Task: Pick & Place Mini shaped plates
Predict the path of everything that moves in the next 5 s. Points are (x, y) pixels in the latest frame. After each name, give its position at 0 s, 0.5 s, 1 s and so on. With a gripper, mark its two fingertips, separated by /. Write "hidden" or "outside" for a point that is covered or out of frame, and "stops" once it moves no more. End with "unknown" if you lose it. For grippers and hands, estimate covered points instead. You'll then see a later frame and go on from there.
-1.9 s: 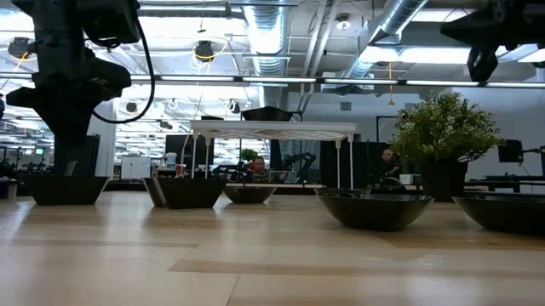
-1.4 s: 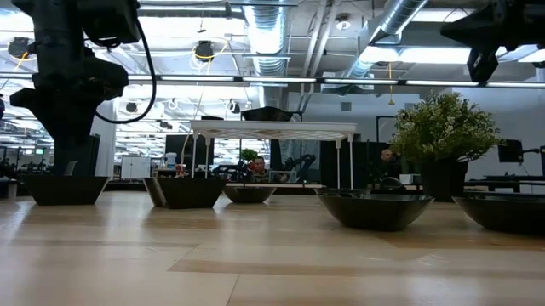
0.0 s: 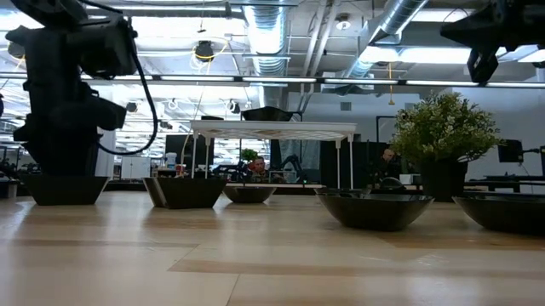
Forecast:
black hexagonal mini plate: (66, 190) (68, 190) (69, 190) (68, 190) (105, 134) (152, 65) (213, 52) (256, 47) (272, 62) (267, 77) (272, 83)
robot's left gripper: (71, 207)/(83, 207) (85, 207)/(93, 206) (86, 206)/(90, 206) (80, 202)/(80, 202) (92, 153)/(92, 153) (159, 92)/(159, 92) (219, 65)/(219, 65) (252, 57)/(252, 57) (263, 76)/(263, 76) (256, 86)/(256, 86) (264, 94)/(264, 94)
robot's right gripper: (440, 32)/(439, 33) (440, 32)/(439, 33) (440, 33)/(439, 33) (440, 33)/(439, 33) (440, 33)/(439, 33) (440, 33)/(439, 33) (440, 33)/(439, 33) (440, 39)/(440, 39) (440, 39)/(440, 40) (438, 41)/(438, 42) (436, 45)/(436, 46)

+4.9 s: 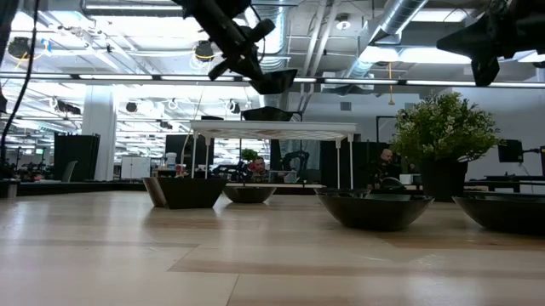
black hexagonal mini plate: (273, 82) (267, 89) (265, 95) (266, 102) (266, 103) (266, 104) (267, 110) stops
robot's left gripper: (264, 92)/(264, 92) (261, 99)/(261, 99) (257, 106)/(257, 106) (259, 110)/(259, 110) (258, 111)/(258, 111) (259, 111)/(259, 110) (260, 110)/(262, 108) (259, 110)/(263, 107) (277, 90)/(281, 86) (289, 82)/(295, 77) (257, 115)/(263, 110)

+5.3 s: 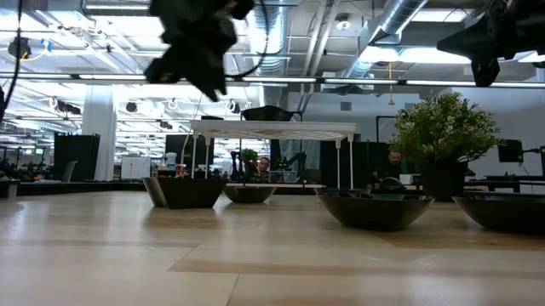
black hexagonal mini plate: (185, 192) (185, 192) (185, 192) (185, 192) (185, 192) (185, 192) (185, 192) (186, 192) (189, 171) (194, 135) (230, 51)
robot's left gripper: (222, 117)/(228, 112) (186, 155)/(201, 144) (188, 166)/(202, 157) (183, 187)/(198, 178) (178, 202)/(195, 195) (182, 203)/(196, 198) (183, 209)/(194, 205) (188, 206)/(191, 205) (190, 205)/(190, 205) (200, 152)/(200, 152) (245, 61)/(245, 61)

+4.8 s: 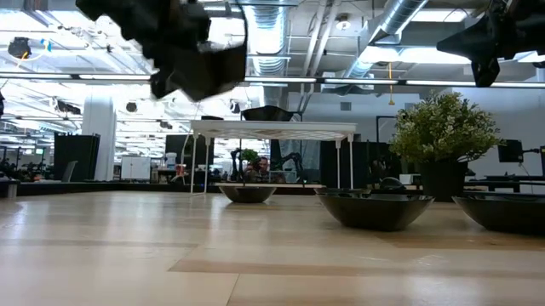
black hexagonal mini plate: (209, 73) (261, 18) (261, 4) (282, 26) (275, 67) (270, 93) (268, 100) (267, 104) (267, 109) stops
robot's left gripper: (222, 98)/(222, 98) (260, 38)/(260, 38) (255, 19)/(255, 19) (272, 42)/(272, 42) (263, 78)/(263, 78) (264, 97)/(264, 97) (261, 107)/(261, 107) (260, 109)/(260, 109) (258, 117)/(258, 117) (260, 115)/(262, 114) (257, 107)/(263, 103)

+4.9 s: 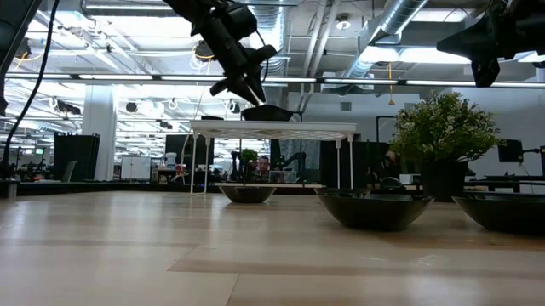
robot's left gripper: (258, 113)/(264, 110) (262, 78)/(268, 71) (278, 67)/(284, 58) (251, 97)/(259, 88) (209, 105)/(214, 95) (220, 123)/(226, 113) (225, 156)/(235, 148) (220, 158)/(238, 145) (228, 151)/(247, 136) (222, 159)/(243, 145) (215, 184)/(239, 173)
robot's right gripper: (436, 47)/(436, 48) (436, 47)/(436, 48) (436, 47)/(436, 47) (436, 46)/(436, 46) (431, 31)/(431, 31) (422, 34)/(422, 35) (422, 37)/(422, 38) (423, 42)/(422, 43) stops

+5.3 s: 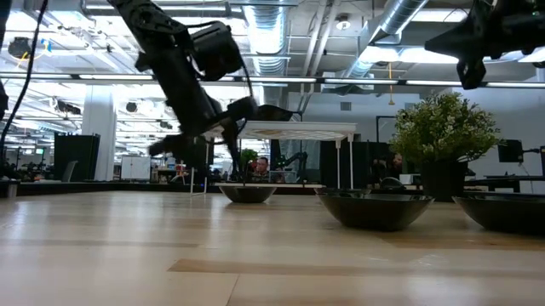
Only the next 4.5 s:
black rounded mini plate: (248, 195) (248, 195) (248, 195) (248, 195) (252, 195) (256, 195) (260, 170) (270, 116) (281, 86) (279, 82)
robot's left gripper: (220, 192)/(245, 181) (224, 210)/(250, 201) (226, 210)/(251, 201) (227, 211)/(251, 201) (233, 209)/(246, 204) (238, 206)/(241, 205) (241, 201)/(241, 200) (254, 122)/(254, 122) (265, 97)/(266, 97) (262, 96)/(262, 96)
robot's right gripper: (423, 47)/(423, 48) (423, 52)/(423, 53) (423, 52)/(423, 53) (423, 52)/(423, 53) (423, 52)/(423, 53) (424, 54)/(423, 55) (424, 54)/(424, 55) (423, 52)/(423, 53) (394, 37)/(394, 38) (349, 46)/(349, 51)

